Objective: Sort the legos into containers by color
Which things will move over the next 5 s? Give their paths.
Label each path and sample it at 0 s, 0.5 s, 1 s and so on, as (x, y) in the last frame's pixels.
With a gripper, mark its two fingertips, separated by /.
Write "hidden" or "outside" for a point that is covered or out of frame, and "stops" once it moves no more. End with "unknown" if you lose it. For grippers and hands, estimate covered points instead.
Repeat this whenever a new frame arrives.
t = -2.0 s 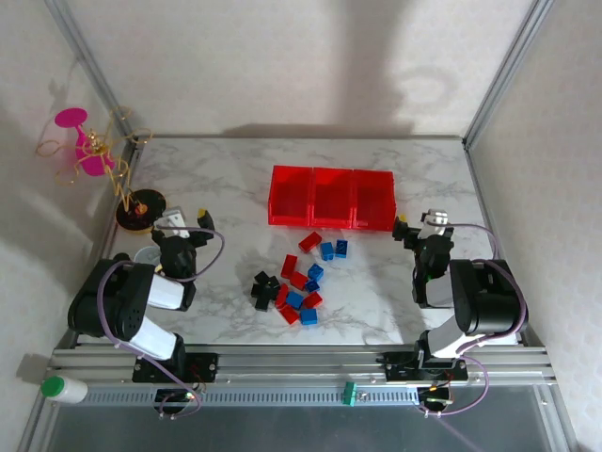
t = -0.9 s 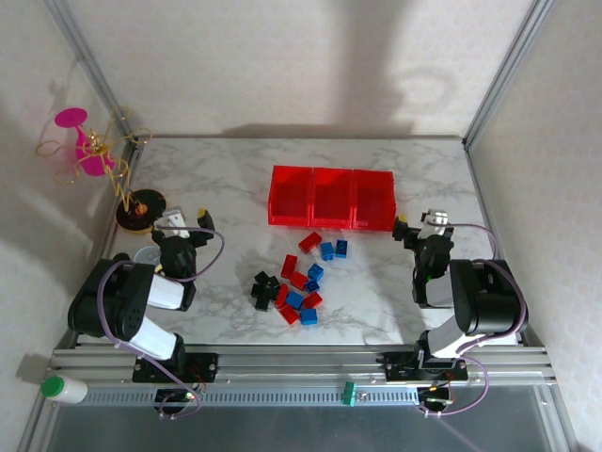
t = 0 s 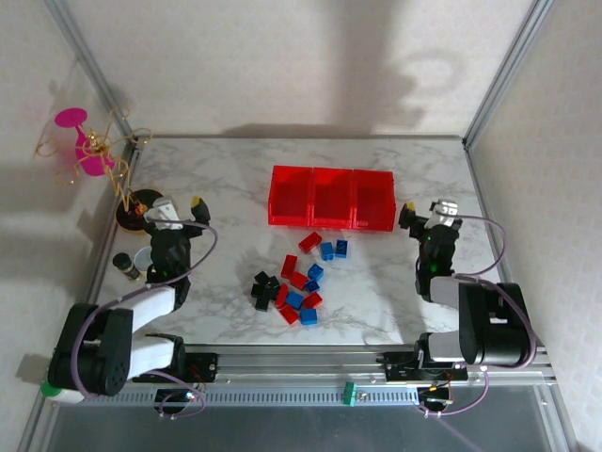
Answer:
robot's left gripper: (160, 208)/(193, 198) (162, 207)/(187, 189) (223, 219)/(250, 210) (251, 237)/(280, 232) (257, 237)/(286, 233) (260, 237)/(289, 233) (264, 237)/(293, 233) (264, 236)/(293, 233) (259, 229)/(288, 224) (233, 219)/(261, 209) (224, 220)/(252, 208)
robot's right gripper: (413, 204)/(445, 212) (417, 207)/(444, 225) (367, 229)/(397, 239) (342, 244)/(368, 252) (336, 243)/(357, 251) (336, 244)/(354, 251) (340, 248)/(354, 253) (343, 250)/(352, 252) (326, 228)/(334, 229) (289, 206)/(297, 206) (282, 201)/(290, 200)

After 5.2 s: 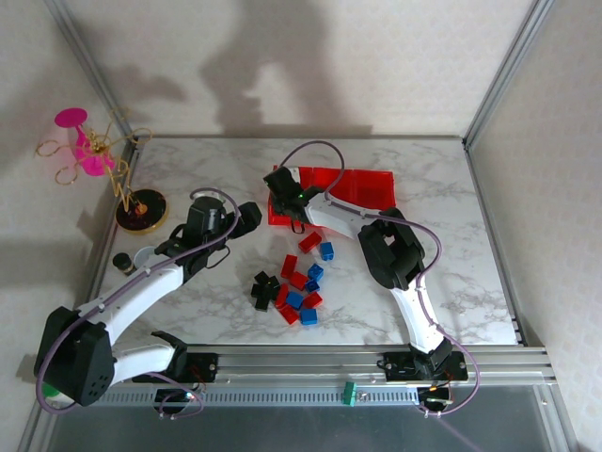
blue lego brick: (326, 250) (326, 250) (326, 250) (326, 250) (326, 250) (326, 250) hidden hidden hidden hidden (295, 187)
robot's left gripper: (226, 221)/(253, 209) (228, 220)/(255, 209) (247, 234)/(275, 226) (252, 241)/(279, 233) (253, 243)/(281, 235) (253, 243)/(281, 235) (252, 235)/(279, 227) (231, 225)/(258, 213) (226, 222)/(252, 209) (227, 220)/(253, 207) (233, 227)/(260, 216)
robot's right gripper: (281, 201)/(292, 200) (283, 195)/(299, 194) (309, 232)/(332, 233) (316, 247)/(339, 247) (320, 249)/(338, 248) (323, 248)/(332, 247) (307, 229)/(316, 228) (287, 202)/(296, 201) (284, 190)/(294, 189) (282, 185)/(299, 183) (294, 214)/(317, 212)

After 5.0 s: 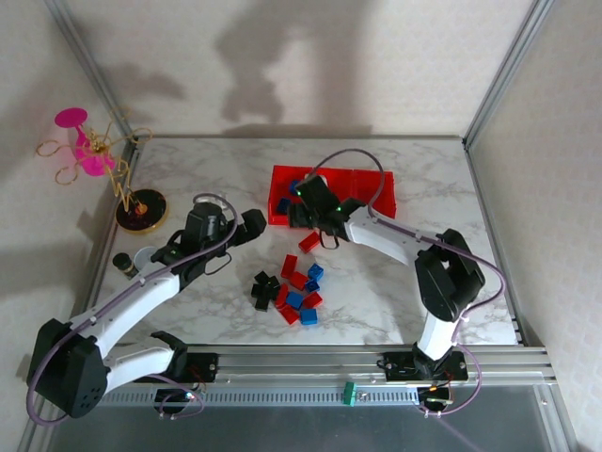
blue lego brick: (315, 272) (315, 272) (316, 273) (320, 276) hidden hidden hidden hidden hidden hidden (295, 207)
robot's left gripper: (233, 228)/(260, 217) (240, 240)/(266, 230) (238, 246)/(265, 236) (239, 247)/(266, 238) (238, 243)/(266, 234) (227, 230)/(255, 218) (220, 222)/(248, 209) (218, 220)/(245, 206) (219, 219)/(245, 205) (233, 243)/(260, 231) (237, 255)/(263, 243)
robot's right gripper: (295, 215)/(318, 213) (306, 257)/(334, 257) (310, 264)/(333, 270) (319, 270)/(333, 273) (318, 259)/(328, 261) (293, 209)/(303, 210) (289, 195)/(299, 194) (287, 196)/(301, 195) (286, 198)/(305, 197) (298, 255)/(321, 250) (305, 286)/(328, 279)

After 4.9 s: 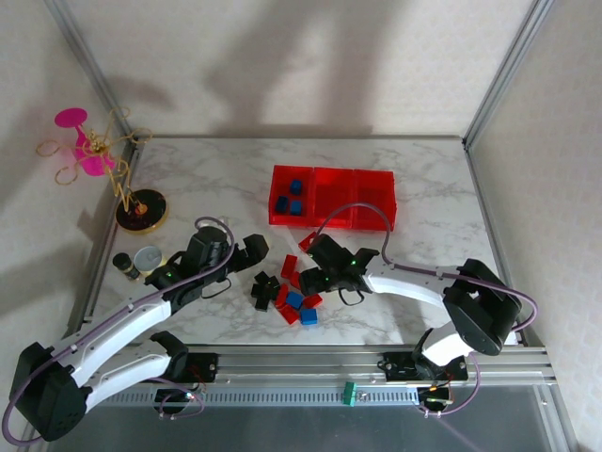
robot's left gripper: (236, 254)/(263, 243) (237, 255)/(263, 243) (237, 256)/(264, 244) (237, 257)/(264, 245) (237, 257)/(264, 245) (237, 254)/(264, 241) (239, 240)/(266, 227) (225, 227)/(252, 212) (219, 224)/(246, 208) (221, 223)/(247, 208) (230, 229)/(256, 217)
robot's right gripper: (306, 285)/(329, 278) (302, 288)/(323, 280) (301, 287)/(318, 280) (304, 288)/(319, 282) (306, 291)/(322, 284) (312, 286)/(322, 282) (302, 249)/(312, 246) (283, 204)/(293, 203) (281, 188)/(292, 187) (278, 186)/(294, 184) (280, 219)/(301, 214)

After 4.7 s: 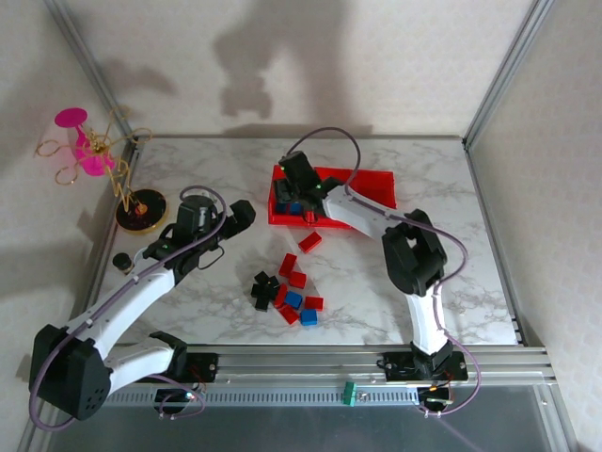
robot's left gripper: (222, 223)/(248, 208) (233, 238)/(259, 226) (229, 251)/(256, 239) (224, 256)/(252, 243) (222, 255)/(250, 243) (222, 255)/(250, 243) (223, 251)/(251, 238) (229, 234)/(257, 220) (218, 223)/(244, 207) (218, 223)/(245, 207) (224, 223)/(250, 208)
robot's right gripper: (280, 189)/(298, 186) (285, 244)/(306, 238) (291, 290)/(311, 280) (291, 305)/(308, 291) (290, 301)/(305, 289) (293, 298)/(303, 290) (291, 275)/(299, 269) (281, 214)/(290, 212) (284, 188)/(293, 187) (282, 185)/(296, 183) (284, 194)/(304, 191)

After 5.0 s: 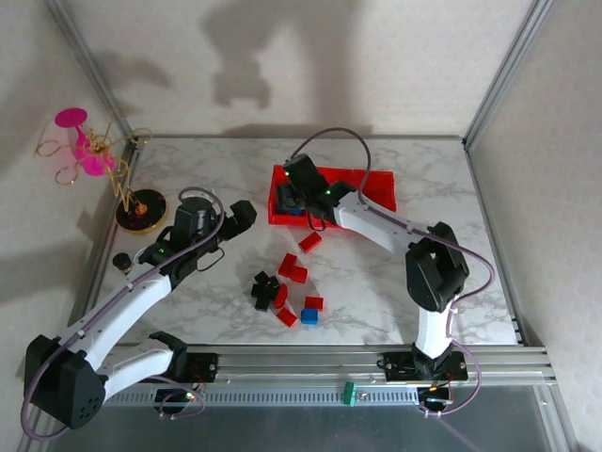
blue lego brick: (309, 316) (309, 316) (309, 316) hidden hidden hidden hidden hidden hidden (281, 197) (281, 197)
robot's left gripper: (224, 223)/(250, 208) (233, 247)/(261, 237) (234, 261)/(262, 252) (234, 262)/(262, 253) (235, 263)/(263, 255) (234, 256)/(262, 247) (228, 237)/(256, 224) (217, 225)/(245, 210) (219, 224)/(246, 209) (230, 230)/(257, 218) (238, 245)/(265, 234)
robot's right gripper: (284, 194)/(304, 190) (298, 259)/(323, 255) (300, 310)/(328, 307) (298, 315)/(320, 315) (303, 315)/(316, 315) (302, 281)/(314, 281) (291, 209)/(302, 208) (286, 194)/(298, 193) (280, 189)/(299, 187) (288, 213)/(314, 213) (294, 244)/(323, 249)

